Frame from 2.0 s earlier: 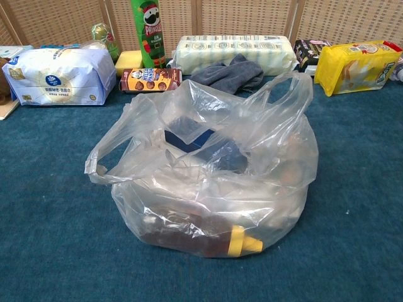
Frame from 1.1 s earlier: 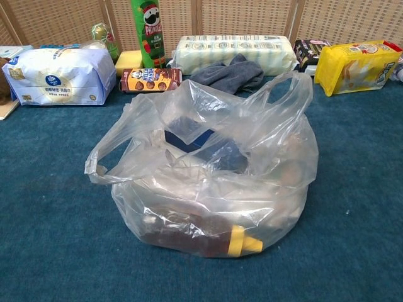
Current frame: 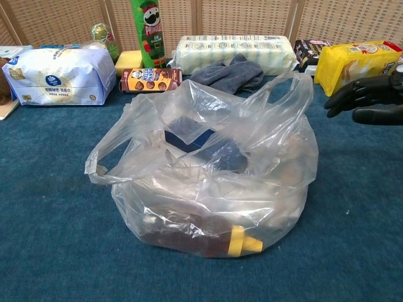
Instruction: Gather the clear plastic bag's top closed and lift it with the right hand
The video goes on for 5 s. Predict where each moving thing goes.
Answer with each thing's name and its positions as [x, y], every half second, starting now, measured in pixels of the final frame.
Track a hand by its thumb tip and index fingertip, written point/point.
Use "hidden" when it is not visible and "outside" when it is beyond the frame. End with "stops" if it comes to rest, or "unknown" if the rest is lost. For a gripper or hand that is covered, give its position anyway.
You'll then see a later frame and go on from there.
clear plastic bag with groceries: [209, 170] [209, 170] [209, 164] [210, 157] [210, 158] [212, 146] [219, 134] [227, 128] [230, 126] [230, 126] [234, 125]
right robot hand: [353, 116]/[325, 106] [302, 87]/[276, 102] [304, 0]/[240, 42] [325, 0]/[228, 2] [313, 0]/[213, 10] [289, 0]/[211, 2] outside outside outside outside outside
left robot hand: outside outside outside outside outside outside outside [0, 106]/[7, 33] [38, 109]/[62, 30] [102, 110]/[136, 28] [147, 93]/[191, 35]

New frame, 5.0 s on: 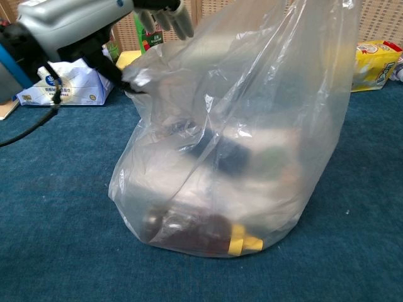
clear plastic bag with groceries: [234, 125] [230, 119] [228, 118] [228, 119] [227, 120] stops
right robot hand: outside outside outside [326, 0]/[241, 0] [317, 0]/[232, 0] [309, 0]/[225, 0] [296, 0]/[213, 0] [282, 0]/[202, 0] [271, 0]/[194, 0] [257, 0]/[186, 0] [250, 0]/[189, 0]
left robot hand: [147, 93]/[191, 35] [175, 14]/[205, 0] outside outside outside outside outside outside outside outside outside

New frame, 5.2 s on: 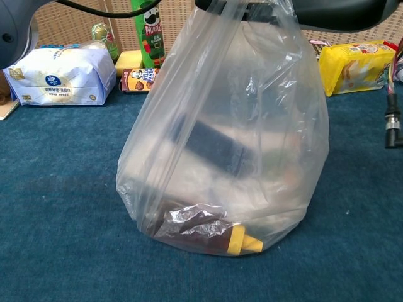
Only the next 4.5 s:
clear plastic bag with groceries: [227, 122] [229, 121] [230, 120] [233, 118] [237, 116] [241, 113] [245, 105] [260, 89] [292, 55] [293, 44]
right robot hand: [249, 0]/[192, 0] [252, 0]/[208, 0] [262, 0]/[232, 0] [283, 0]/[259, 0] [310, 0]/[288, 0] [324, 0]/[302, 0] outside outside outside outside

